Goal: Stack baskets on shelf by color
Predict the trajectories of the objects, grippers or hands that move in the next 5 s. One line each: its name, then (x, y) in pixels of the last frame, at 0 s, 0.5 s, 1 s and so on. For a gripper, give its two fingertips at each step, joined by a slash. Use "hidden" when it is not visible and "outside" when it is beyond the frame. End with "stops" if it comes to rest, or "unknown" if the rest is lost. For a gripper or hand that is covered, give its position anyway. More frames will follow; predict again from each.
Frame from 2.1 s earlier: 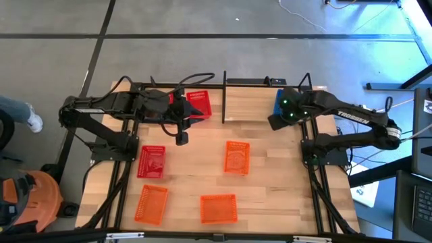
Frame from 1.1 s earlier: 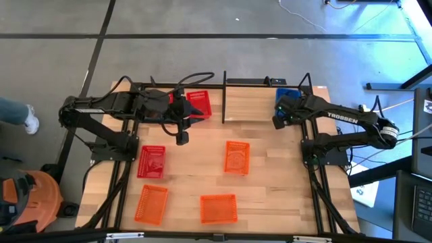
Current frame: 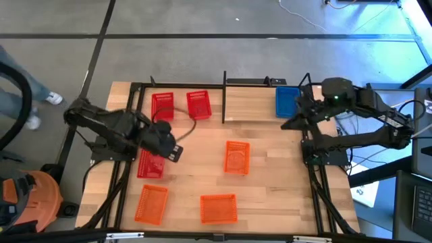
red plastic basket: (151, 161) (151, 161) (151, 161) (151, 161) (151, 161) (164, 153) (179, 144) (195, 134) (205, 119) (207, 105) (208, 104)
robot's left gripper: (168, 151)/(171, 153) (161, 163)/(165, 164) (161, 163)/(164, 164) (158, 162)/(161, 163) (159, 161)/(162, 162) (157, 162)/(160, 163) (159, 160)/(159, 160) (187, 146)/(187, 146) (196, 123)/(196, 123) (196, 107)/(196, 107) (197, 107)/(197, 107)
robot's right gripper: (281, 130)/(281, 130) (284, 136)/(284, 136) (284, 136)/(284, 136) (283, 135)/(283, 135) (283, 135)/(283, 135) (283, 135)/(283, 135) (281, 135)/(281, 134) (264, 127)/(263, 123) (241, 113)/(241, 107) (231, 104)/(233, 98) (224, 106)/(227, 100)

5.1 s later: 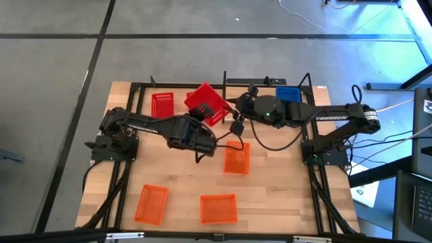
red plastic basket: (208, 104) (207, 106) (210, 104) (210, 106) (210, 109) (210, 110) (210, 111) (210, 111) (210, 110) (212, 108) (229, 97)
robot's left gripper: (197, 108)/(197, 108) (198, 111)/(198, 111) (204, 111)/(204, 111) (205, 116)/(205, 116) (205, 116)/(205, 116) (205, 121)/(205, 121) (205, 121)/(205, 121) (207, 121)/(207, 121) (209, 120)/(207, 122) (214, 121)/(212, 123) (223, 119)/(221, 123)
robot's right gripper: (223, 106)/(226, 100) (223, 103)/(224, 102) (224, 102)/(224, 102) (223, 103)/(223, 103) (223, 103)/(223, 103) (223, 103)/(223, 103) (223, 103)/(223, 103) (223, 102)/(223, 102) (223, 102)/(223, 102) (224, 102)/(224, 102) (247, 89)/(247, 89)

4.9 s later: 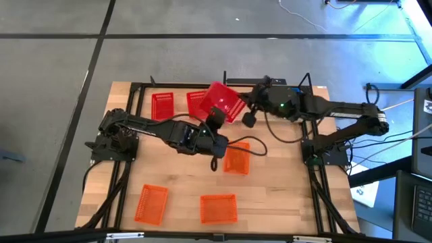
red plastic basket: (222, 102) (256, 77) (257, 87) (259, 96) (261, 99) (259, 99) stops
robot's left gripper: (221, 119)/(219, 122) (225, 111)/(224, 115) (206, 98)/(206, 103) (199, 101)/(199, 107) (198, 102)/(199, 107) (198, 102)/(199, 107) (198, 102)/(198, 107) (198, 102)/(198, 107) (198, 101)/(198, 106) (197, 97)/(198, 103) (196, 92)/(197, 98)
robot's right gripper: (239, 93)/(239, 93) (273, 81)/(273, 81) (270, 95)/(270, 95) (269, 103)/(269, 103) (270, 107)/(271, 107) (267, 105)/(270, 106) (257, 90)/(260, 91) (234, 99)/(235, 98) (237, 106)/(239, 105) (244, 105)/(245, 105) (241, 100)/(243, 99)

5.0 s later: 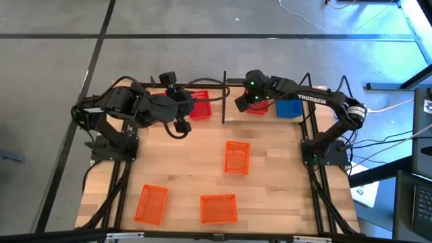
red plastic basket: (198, 105) (198, 105) (198, 105) (198, 105) (198, 105) (198, 105) (199, 104) (199, 104) (199, 104) (197, 104) (205, 97)
robot's left gripper: (196, 92)/(197, 98) (196, 92)/(197, 98) (196, 92)/(197, 98) (198, 91)/(200, 96) (192, 109)/(192, 113) (198, 115)/(198, 118) (196, 114)/(196, 117) (195, 116)/(195, 119) (195, 114)/(195, 117) (194, 116)/(195, 119) (196, 113)/(196, 113)
robot's right gripper: (241, 100)/(243, 99) (241, 106)/(243, 105) (240, 101)/(242, 100) (250, 93)/(251, 91) (278, 97)/(278, 94) (287, 108)/(287, 104) (286, 112)/(286, 109) stops

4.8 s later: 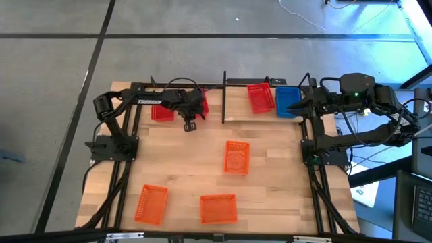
red plastic basket: (196, 104) (219, 87) (241, 71) (252, 68) (256, 75) (257, 77) (259, 75) (264, 77) (266, 78) stops
robot's left gripper: (194, 118)/(194, 118) (197, 101)/(197, 101) (232, 83)/(232, 83) (260, 96)/(260, 96) (256, 98)/(256, 98) (251, 93)/(251, 93) (251, 90)/(251, 91) (252, 91)/(252, 91) (256, 92)/(256, 92) stops
robot's right gripper: (286, 112)/(286, 109) (286, 112)/(286, 109) (287, 101)/(288, 98) (290, 101)/(290, 98) (288, 89)/(290, 87) (274, 91)/(279, 84) (271, 83)/(279, 76) (272, 78)/(281, 72) (272, 75)/(281, 70) (275, 73)/(276, 73) (274, 74)/(274, 74)

